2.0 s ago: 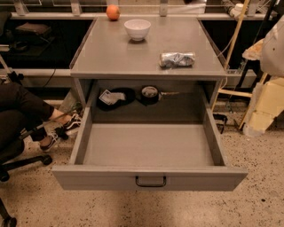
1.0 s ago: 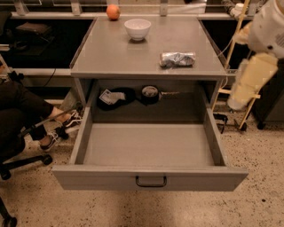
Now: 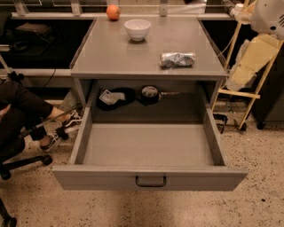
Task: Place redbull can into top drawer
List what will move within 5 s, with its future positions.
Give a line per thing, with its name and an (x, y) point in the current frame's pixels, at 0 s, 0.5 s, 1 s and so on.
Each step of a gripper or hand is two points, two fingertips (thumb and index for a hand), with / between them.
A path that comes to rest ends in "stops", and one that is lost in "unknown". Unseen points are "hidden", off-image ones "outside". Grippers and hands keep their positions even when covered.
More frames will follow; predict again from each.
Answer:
robot gripper: (231, 87)/(237, 19) (224, 67)/(232, 12) (212, 61)/(225, 21) (198, 42)/(210, 5) (193, 33)/(205, 0) (187, 29)/(198, 0) (169, 23)/(180, 0) (162, 37)/(173, 5) (170, 63)/(179, 22) (169, 64)/(177, 22) (168, 73)/(176, 35)
human hand: (1, 106)/(10, 105) (12, 91)/(29, 92) (18, 84)/(33, 87) outside outside outside (1, 117)/(16, 112) (1, 137)/(16, 132) outside outside (3, 104)/(21, 103)

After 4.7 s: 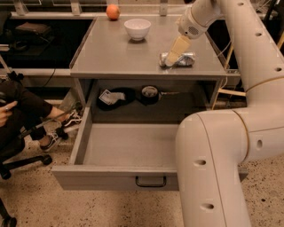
dented silver Red Bull can: (177, 60) (177, 60) (177, 60) (177, 61) (176, 64) (180, 61) (196, 47) (195, 43) (189, 42) (181, 39) (180, 38)
robot gripper: (168, 64)/(177, 22) (167, 78)/(175, 42) (167, 82)/(174, 49) (166, 81)/(173, 52) (166, 78)/(171, 59) (171, 71)/(174, 59) (185, 58)/(189, 45) (184, 53)/(188, 41) (177, 52)/(181, 39) (169, 49)/(174, 36) (168, 49)/(172, 35)
human hand: (1, 107)/(17, 102) (4, 103)/(23, 103) outside outside outside outside outside outside outside outside outside

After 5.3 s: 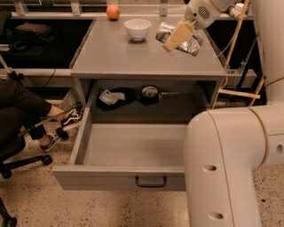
dented silver Red Bull can: (179, 39) (184, 32) (188, 24) (185, 15) (166, 1) (164, 0) (162, 12) (160, 41) (156, 80) (152, 107) (148, 112)
robot gripper: (166, 50)/(171, 36) (169, 43)/(174, 29) (172, 35)/(177, 22) (166, 25)/(172, 13) (144, 8)/(150, 0) outside (142, 17)/(149, 8) (144, 51)/(151, 40) (142, 88)/(148, 79) (140, 115)/(146, 106) (138, 119)/(144, 111)
human hand: outside outside outside outside outside outside outside (0, 172)/(10, 170) outside outside (0, 144)/(7, 142)

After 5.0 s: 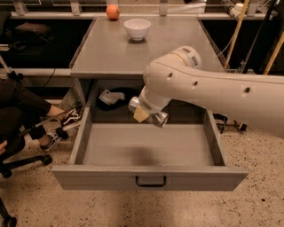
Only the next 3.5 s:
dented silver Red Bull can: (148, 112) (148, 123) (151, 130) (151, 129) (152, 130) (155, 136) stops
robot gripper: (138, 119)/(144, 111) (140, 131)/(145, 122) (144, 138)/(148, 129) (144, 136)/(148, 127) (144, 137)/(149, 125) (140, 144)/(151, 119) (139, 144)/(153, 115) (140, 118)/(155, 91)

